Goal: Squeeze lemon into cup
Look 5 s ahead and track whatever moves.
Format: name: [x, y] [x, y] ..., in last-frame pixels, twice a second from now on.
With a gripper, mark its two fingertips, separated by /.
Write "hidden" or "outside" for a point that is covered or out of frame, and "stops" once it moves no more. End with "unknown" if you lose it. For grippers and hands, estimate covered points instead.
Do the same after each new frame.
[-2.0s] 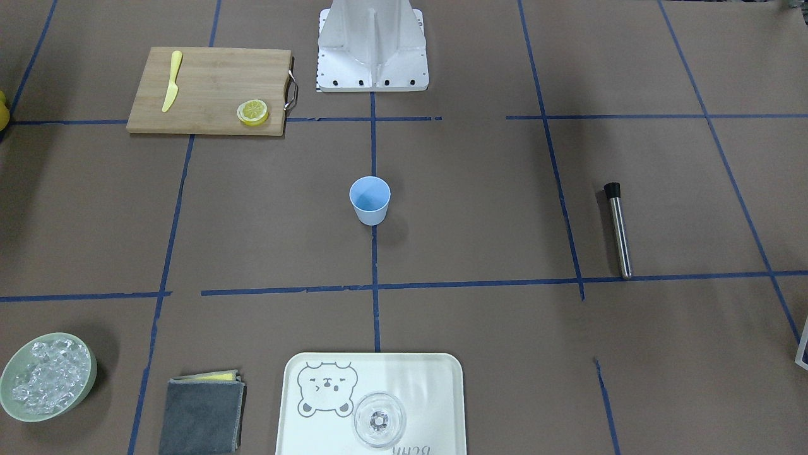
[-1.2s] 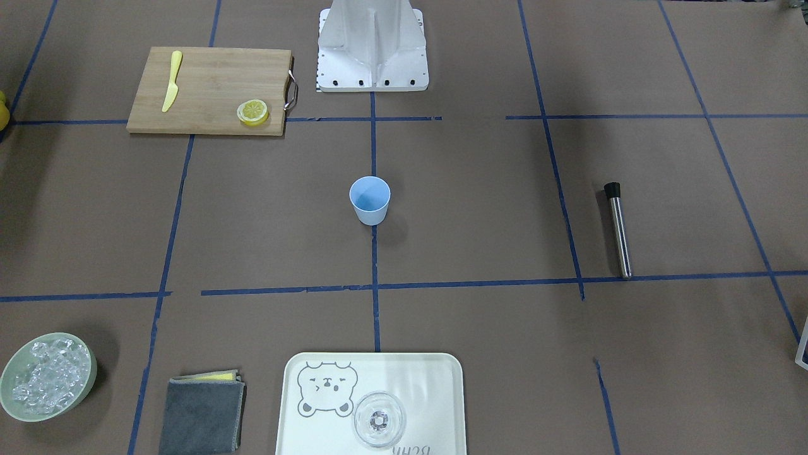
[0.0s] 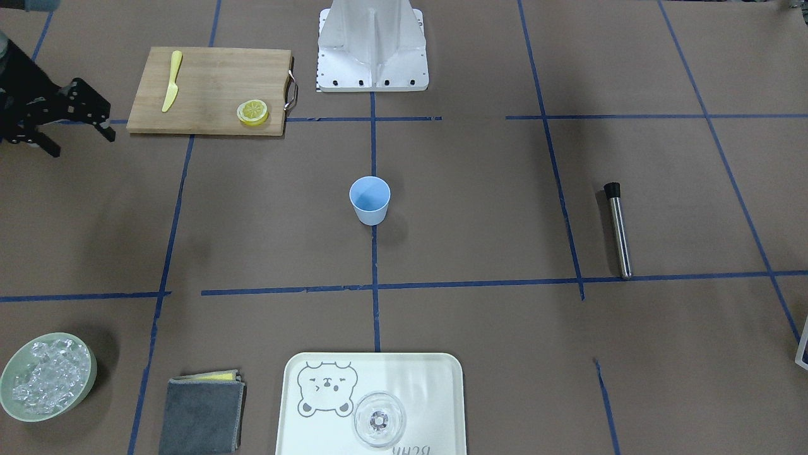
robot's right gripper: [112, 139]/[60, 154] [198, 120]/[151, 128] [244, 108]/[201, 114] [259, 102]/[217, 108] [267, 109]/[227, 115] [267, 111]/[227, 116] [266, 112]/[228, 117] [264, 113]/[235, 117] stops

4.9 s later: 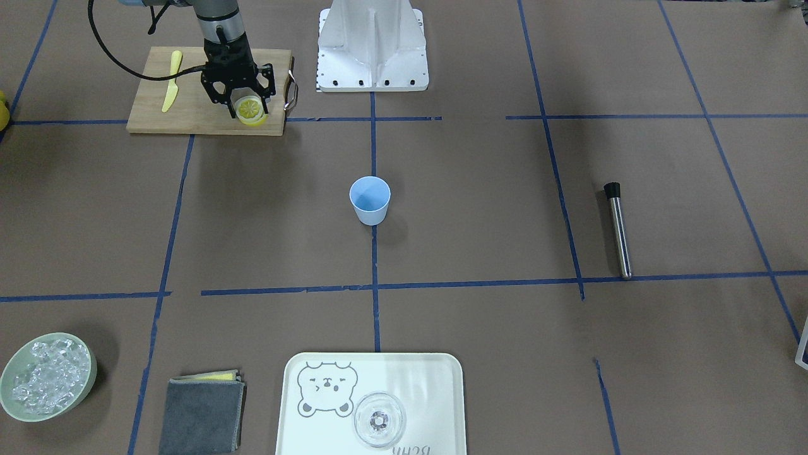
lemon slice: [250, 107] [250, 106] [249, 105] [249, 103] [247, 101] [252, 98] [266, 92] [281, 87] [302, 111] [322, 133] [344, 153]
robot's right gripper: [265, 112]/[235, 116] [265, 111]/[236, 115] [263, 112]/[239, 116] [262, 112]/[241, 115] [260, 110]/[241, 114] [258, 110]/[243, 112] [260, 103]/[245, 105] [292, 96]/[276, 98] [314, 112]/[297, 113] [335, 146]/[318, 146] [362, 175]/[346, 175]

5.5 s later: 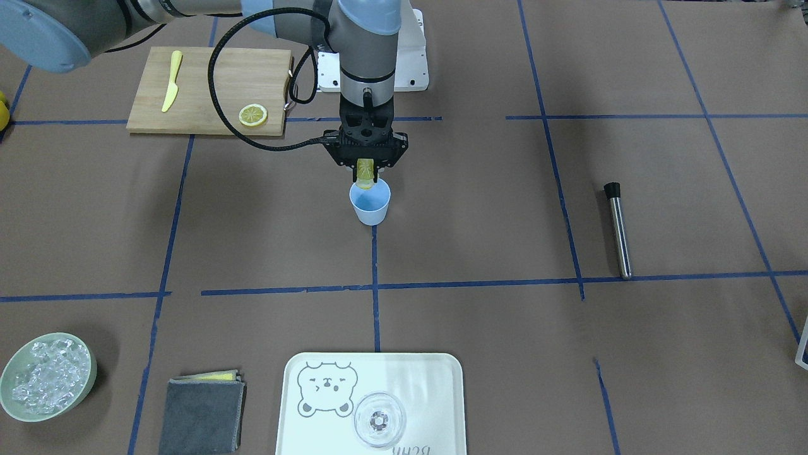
lemon slice: [365, 173] [366, 170] [366, 169] [364, 175] [365, 184] [366, 191] [367, 197] stops
robot's left gripper: outside outside outside outside outside outside outside outside outside outside/[793, 188] [763, 225]/[713, 207]
robot's right gripper: [373, 179]/[356, 179] [376, 173]/[356, 173] [375, 176]/[354, 176] [372, 181]/[353, 181] [379, 181]/[349, 181] [380, 181]/[348, 180] [374, 181]/[328, 184] [245, 208]/[189, 223] [38, 221]/outside outside outside

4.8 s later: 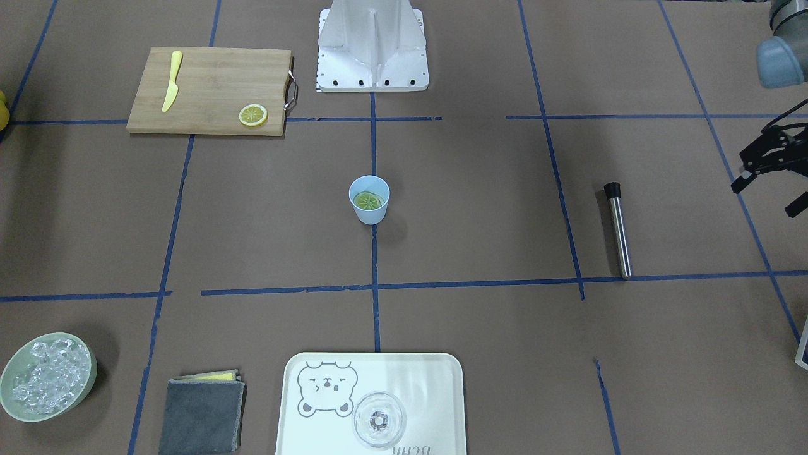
steel muddler with black tip: [619, 230] [619, 230] [619, 230] [619, 230] [619, 230] [619, 230] [620, 230] [617, 229] [607, 226] [590, 214] [555, 182]
robot's left gripper: [793, 215]/[741, 192] [723, 232]/[677, 220] [669, 247]/[647, 244] [639, 254]/[619, 251] [630, 255]/[610, 251] [631, 255]/[612, 251] [631, 255]/[612, 251] [631, 254]/[615, 251] [618, 248]/[605, 245] [586, 236]/[573, 226] [553, 190]/[540, 176]

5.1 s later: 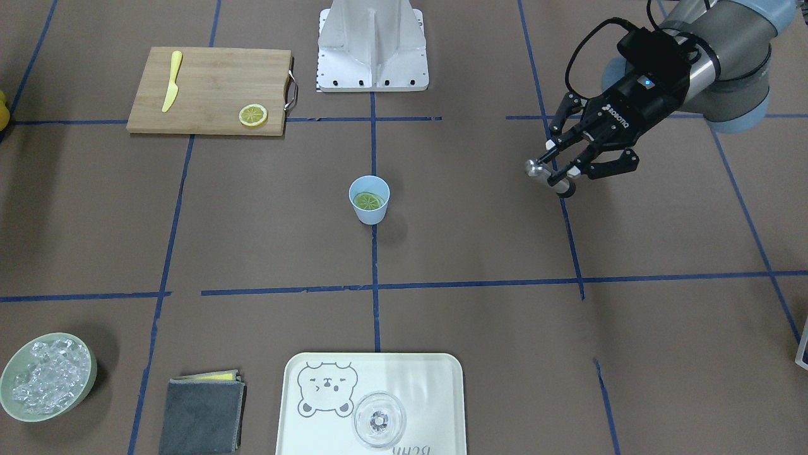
steel muddler with black tip: [550, 178] [473, 143] [437, 147] [402, 150] [374, 155] [371, 165] [367, 174] [364, 178] [360, 169] [357, 160] [365, 162]
robot's left gripper: [546, 182]/[534, 168] [464, 136]/[456, 121] [406, 130]/[398, 115] [389, 144]/[380, 131] [374, 152]/[365, 139] [365, 162]/[356, 149] [362, 169]/[352, 157] [364, 180]/[355, 169] [362, 177]/[352, 166] [355, 158]/[346, 146] [360, 159]/[349, 146]

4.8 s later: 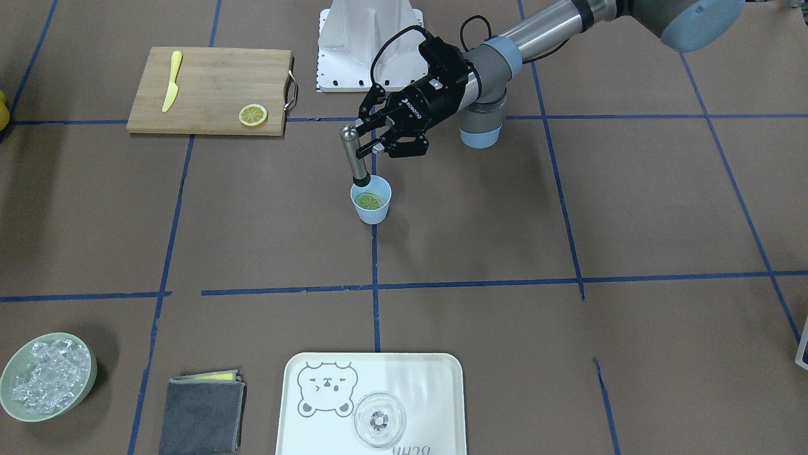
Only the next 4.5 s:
steel muddler with black tip: [355, 155] [378, 170] [402, 184] [479, 203] [581, 225] [595, 220] [605, 213] [606, 213] [602, 216] [600, 217]
robot's left gripper: [356, 153]/[346, 140] [365, 167]/[355, 154] [389, 187]/[378, 175] [488, 219]/[475, 209] [586, 240]/[571, 234] [617, 237]/[602, 237] [627, 235]/[613, 236] [610, 232]/[597, 233] stops

